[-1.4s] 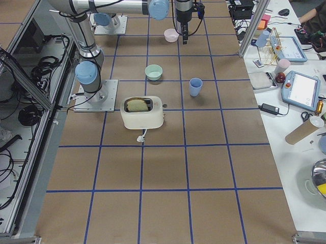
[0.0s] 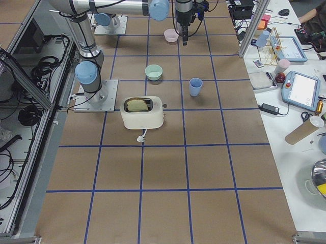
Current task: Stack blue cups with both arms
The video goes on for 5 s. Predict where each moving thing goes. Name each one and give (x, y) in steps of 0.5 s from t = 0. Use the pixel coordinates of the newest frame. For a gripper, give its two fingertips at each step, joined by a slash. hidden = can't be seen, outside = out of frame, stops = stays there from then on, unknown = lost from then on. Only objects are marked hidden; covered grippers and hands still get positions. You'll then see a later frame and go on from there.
blue cup: hidden hidden hidden (185, 29) (176, 38) (168, 46) (167, 49) stops
robot's left gripper: (187, 18)/(188, 24) (184, 22)/(185, 27) (186, 25)/(186, 25) (191, 25)/(192, 25) (182, 41)/(182, 41) (169, 47)/(170, 48) (168, 46)/(171, 50) (174, 31)/(180, 38) (178, 4)/(181, 10) outside outside
robot's right gripper: (184, 34)/(185, 45) (184, 34)/(185, 45) (183, 34)/(185, 45) (183, 34)/(185, 45) (183, 34)/(185, 45) (183, 35)/(184, 45) (183, 36)/(184, 46) (187, 43)/(188, 53) (197, 65)/(198, 76) (199, 80)/(199, 91) (197, 83)/(197, 93)

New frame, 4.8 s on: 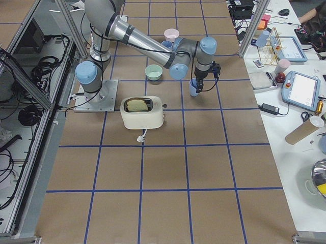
blue cup: (196, 87) (195, 87) (194, 81) (191, 72) (182, 57) (173, 41) (168, 35) (168, 39) (168, 42) (167, 43) (167, 44)
robot's right gripper: (197, 81)/(198, 92) (196, 86)/(196, 93) (197, 86)/(197, 87) (194, 74)/(194, 75) (183, 51)/(183, 51) (170, 33)/(170, 33) (167, 31)/(167, 32) (168, 33)/(168, 34) (168, 36)/(168, 37) (172, 34)/(171, 39) (187, 34)/(188, 42)

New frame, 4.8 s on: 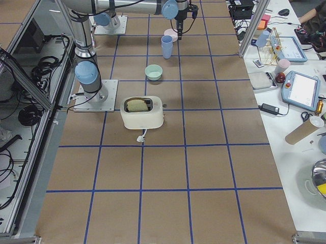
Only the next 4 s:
robot's right gripper: (180, 33)/(180, 39) (187, 36)/(189, 44) (186, 34)/(189, 44) (186, 33)/(189, 44) (184, 32)/(188, 43) (183, 32)/(185, 43) stops

